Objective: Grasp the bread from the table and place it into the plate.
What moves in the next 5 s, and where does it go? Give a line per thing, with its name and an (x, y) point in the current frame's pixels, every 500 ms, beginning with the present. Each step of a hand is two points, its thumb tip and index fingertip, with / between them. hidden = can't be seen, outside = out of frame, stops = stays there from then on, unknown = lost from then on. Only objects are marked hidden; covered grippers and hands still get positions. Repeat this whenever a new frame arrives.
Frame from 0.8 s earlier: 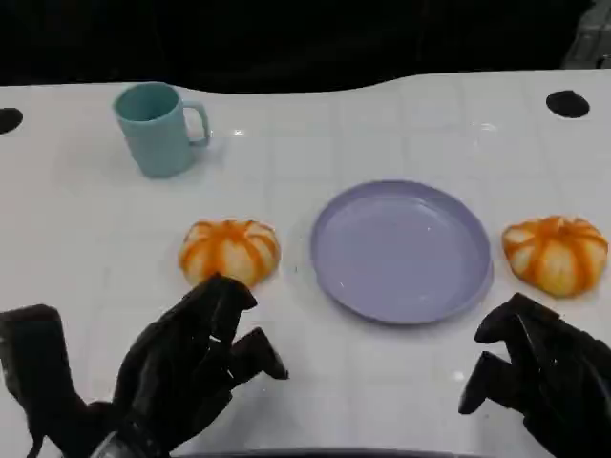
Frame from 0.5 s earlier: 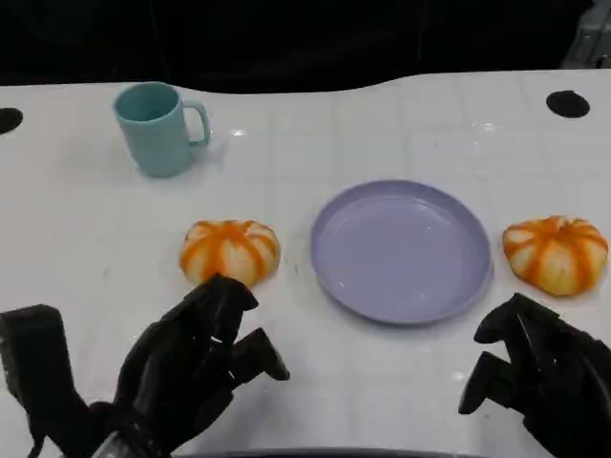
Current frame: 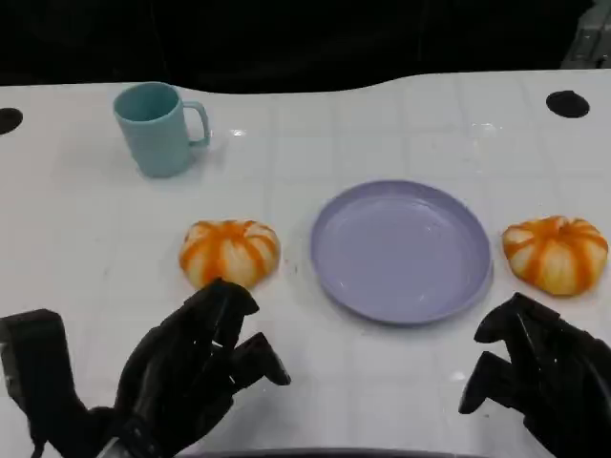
orange striped bread roll: (229, 254) (229, 254) (229, 254) (230, 255) (231, 257) (231, 257) (234, 254) (240, 237) (286, 176) (356, 165) (395, 202)
hand on the left: (286, 381)/(255, 309) (268, 357)/(269, 294) (254, 329)/(275, 233) (246, 312)/(275, 198) (247, 306)/(266, 207) (247, 292)/(263, 219) (247, 283)/(261, 225) (248, 268)/(262, 221) (296, 214)/(303, 159) (360, 204)/(372, 149) (398, 233)/(418, 180)
hand on the right: (464, 410)/(478, 338) (461, 408)/(476, 336) (459, 405)/(473, 333) (458, 404)/(472, 332) (460, 407)/(475, 335) (462, 412)/(476, 340) (462, 419)/(477, 346) (462, 423)/(477, 349) (464, 415)/(479, 342) stops

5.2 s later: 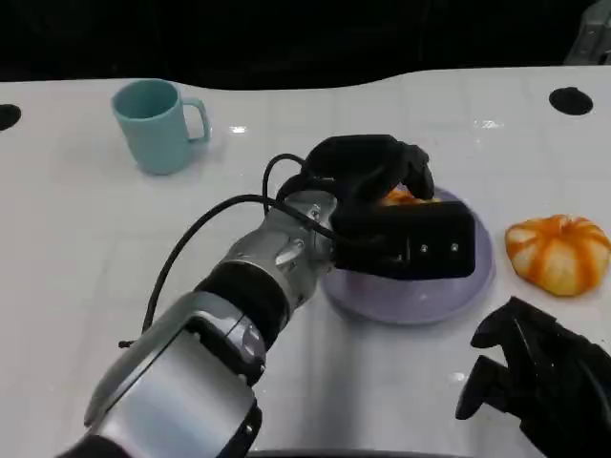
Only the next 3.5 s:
orange striped bread roll: (398, 220) (396, 254) (396, 276) stops
hand on the left: (403, 247)/(425, 195) (405, 261)/(424, 207) (414, 273)/(408, 193) (424, 218)/(412, 148) (376, 224)/(367, 154) (325, 282)/(306, 210) (281, 332)/(245, 260) (274, 365)/(239, 294)

